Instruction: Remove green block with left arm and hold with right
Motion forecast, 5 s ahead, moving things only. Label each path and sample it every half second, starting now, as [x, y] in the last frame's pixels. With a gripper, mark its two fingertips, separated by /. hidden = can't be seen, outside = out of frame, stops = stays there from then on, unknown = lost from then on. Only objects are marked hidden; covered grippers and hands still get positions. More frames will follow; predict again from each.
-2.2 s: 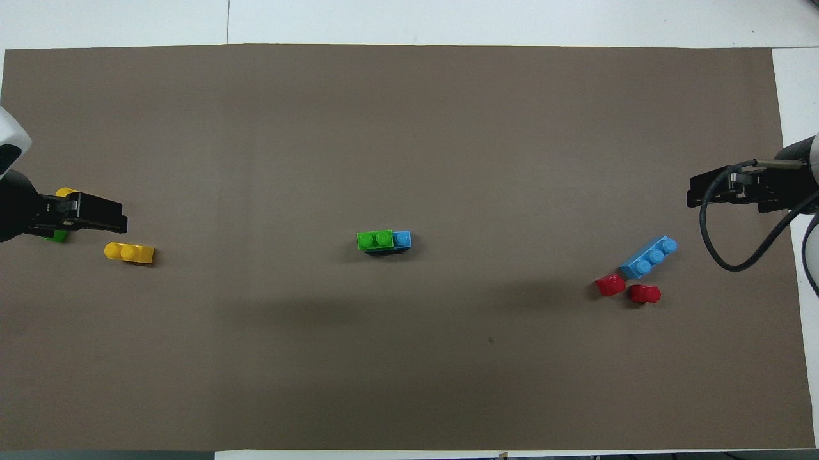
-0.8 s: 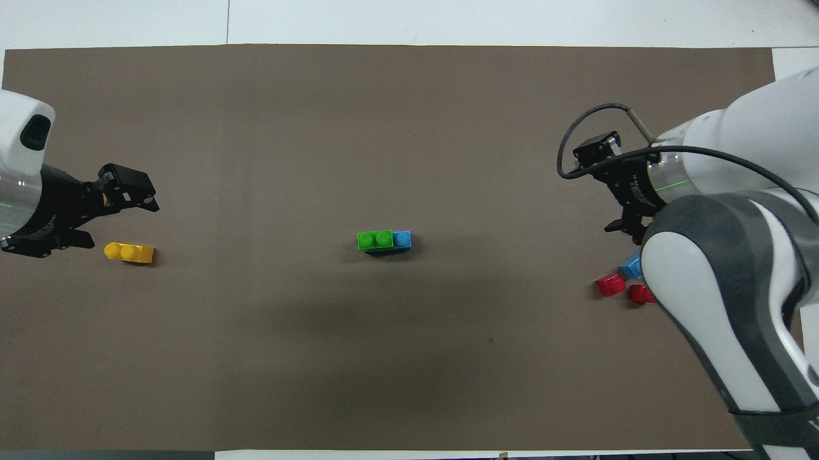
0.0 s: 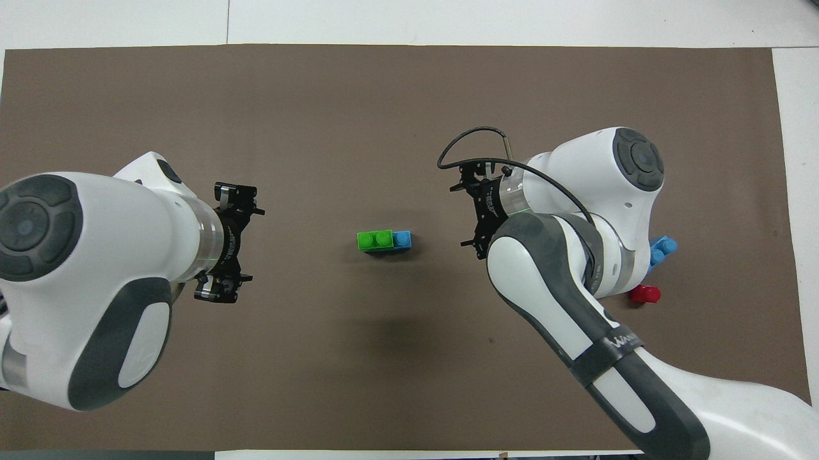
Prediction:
green block: [375, 239] [375, 239] [375, 239] [375, 239] [376, 238] [377, 237] [377, 233] [374, 228] [338, 217] [251, 206] [182, 196]
long blue block: [385, 241] [385, 241] [385, 241] [385, 241] [386, 239] [387, 238] [388, 235] [387, 233] [398, 225] [486, 202] [585, 191]
robot's left gripper: [256, 212]/[245, 272] [316, 219]/[323, 273] [348, 223]/[362, 272] [351, 219]/[366, 266] [354, 218]/[370, 264] [359, 209]/[376, 254] [372, 222]/[378, 241] [373, 221]/[378, 239] [334, 205]/[338, 225] [248, 193]/[248, 215] [160, 184]/[157, 206]
robot's right gripper: [465, 240]/[455, 191] [424, 250]/[419, 203] [413, 255]/[409, 211] [403, 254]/[401, 219] [400, 244]/[399, 228] [400, 244]/[399, 228] [402, 239]/[401, 223] [402, 238]/[401, 222] [401, 238]/[400, 222] [501, 193]/[496, 176] [629, 204]/[625, 188]

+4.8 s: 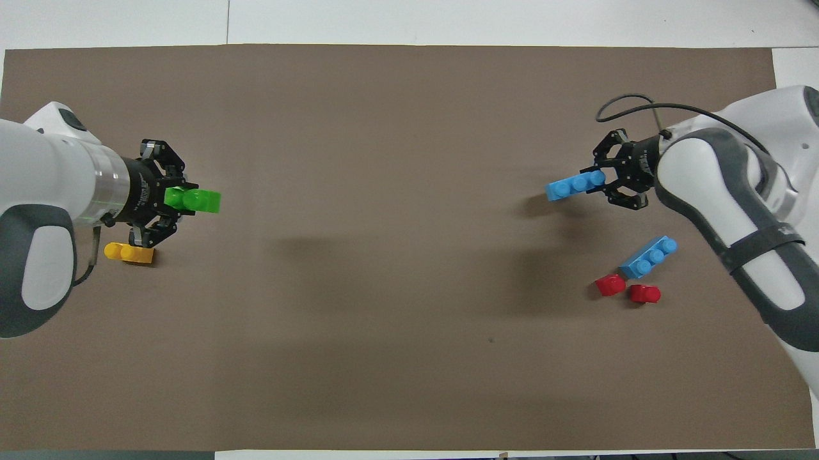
green block: [192, 199] [170, 193] [149, 186] [162, 182] [167, 178] stops
long blue block: [576, 185] [595, 198] [614, 211] [605, 216] stops
robot's left gripper: [189, 186]/[187, 208] [147, 185]/[143, 206] [148, 174]/[143, 192] [162, 172]/[157, 189] [166, 167]/[162, 183] [169, 152]/[150, 192] [149, 139]/[120, 178] [110, 163]/[55, 192] [80, 200]/[14, 219] [93, 207]/[26, 224] [93, 222]/[21, 236]
robot's right gripper: [590, 189]/[586, 173] [638, 215]/[633, 199] [625, 215]/[620, 200] [617, 220]/[611, 200] [627, 216]/[614, 173] [683, 193]/[645, 153] [763, 198]/[702, 177] [772, 197]/[705, 188] [784, 192]/[715, 188] stops

